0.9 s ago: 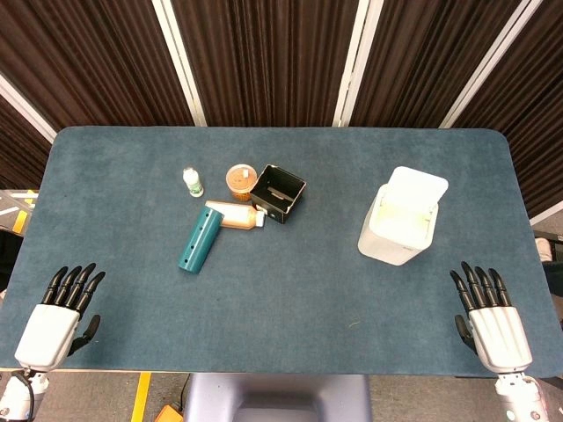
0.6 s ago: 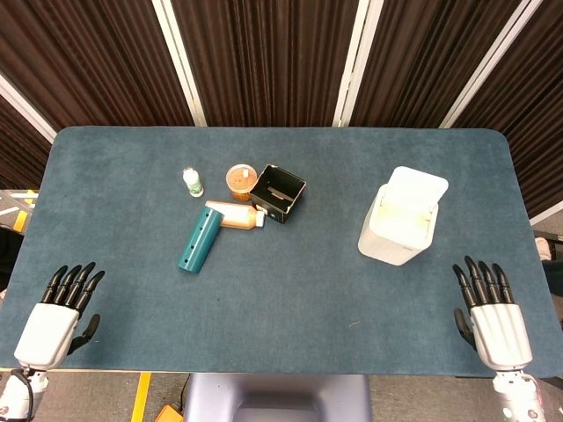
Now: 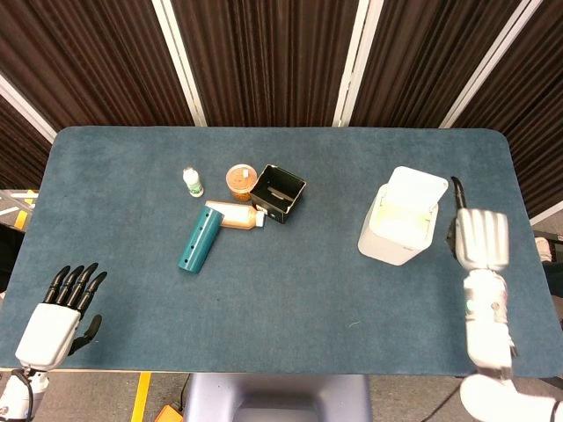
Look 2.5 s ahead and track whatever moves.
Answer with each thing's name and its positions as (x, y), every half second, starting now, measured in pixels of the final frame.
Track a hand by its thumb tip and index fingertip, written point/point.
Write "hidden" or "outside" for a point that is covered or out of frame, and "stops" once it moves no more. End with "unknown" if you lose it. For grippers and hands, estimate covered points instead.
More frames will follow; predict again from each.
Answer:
right robot hand: (452, 223)/(453, 178) (425, 194)/(423, 158) (428, 200)/(423, 171) (425, 234)/(414, 205) (425, 266)/(412, 232) (432, 270)/(418, 226)

